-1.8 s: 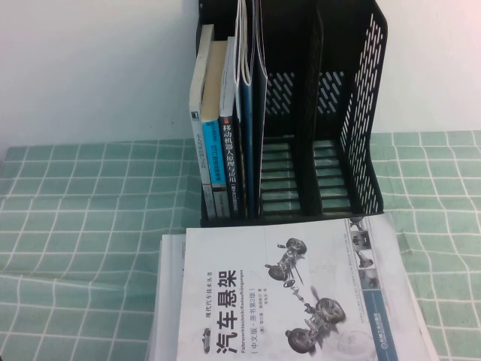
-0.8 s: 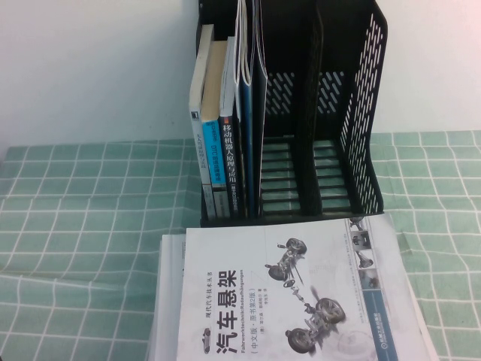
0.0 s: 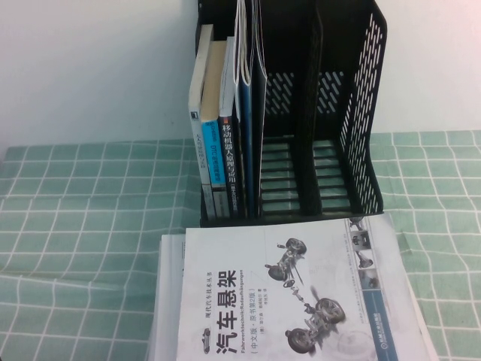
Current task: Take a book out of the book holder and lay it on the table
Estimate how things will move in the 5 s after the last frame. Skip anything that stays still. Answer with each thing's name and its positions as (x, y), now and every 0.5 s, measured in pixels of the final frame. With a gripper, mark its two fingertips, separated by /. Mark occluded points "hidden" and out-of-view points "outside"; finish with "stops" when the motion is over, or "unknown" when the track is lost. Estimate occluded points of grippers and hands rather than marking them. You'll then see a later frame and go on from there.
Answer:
robot's left gripper: outside outside outside outside outside outside (157, 22)/(157, 22) (302, 78)/(302, 78) (284, 95)/(284, 95) (272, 103)/(272, 103) (259, 102)/(259, 102)
robot's right gripper: outside outside outside outside outside outside outside (411, 121)/(411, 121) (319, 136)/(332, 123) (280, 122)/(293, 109) (244, 143)/(263, 125)

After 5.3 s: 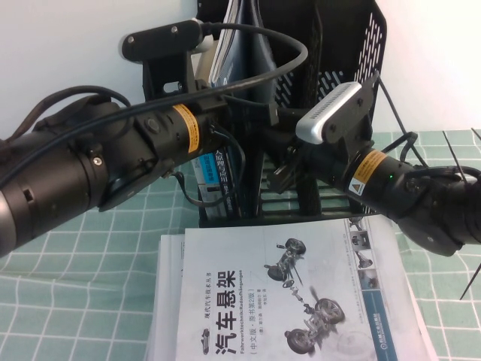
white and red robot brochure: (261, 102) (282, 73) (303, 58) (304, 105) (297, 190) (299, 241) (295, 257) (299, 272) (295, 275) (292, 278) (288, 281)
robot's left gripper: (258, 102)/(259, 101) (252, 91)/(252, 91) (131, 89)/(131, 89) (73, 194)/(74, 194) (109, 240)/(109, 240) (121, 240)/(121, 240) (121, 241)/(121, 241) outside outside outside outside
robot's right gripper: (253, 125)/(268, 113) (268, 68)/(270, 67) outside (320, 95)/(320, 94) (323, 227)/(323, 226) (292, 287)/(292, 286) (263, 323)/(263, 319) (231, 343)/(242, 305) (281, 245)/(283, 239) (443, 166)/(443, 166) (399, 265)/(399, 265)

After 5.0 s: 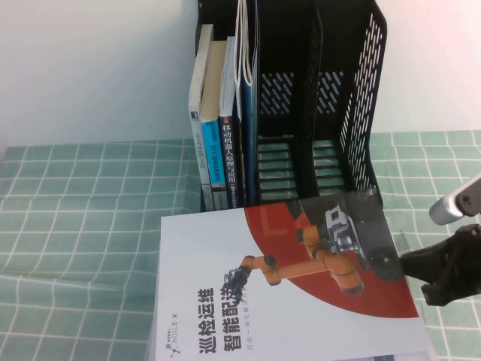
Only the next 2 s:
robot's right gripper: (399, 265)/(399, 265) (456, 182)/(456, 182) outside outside outside

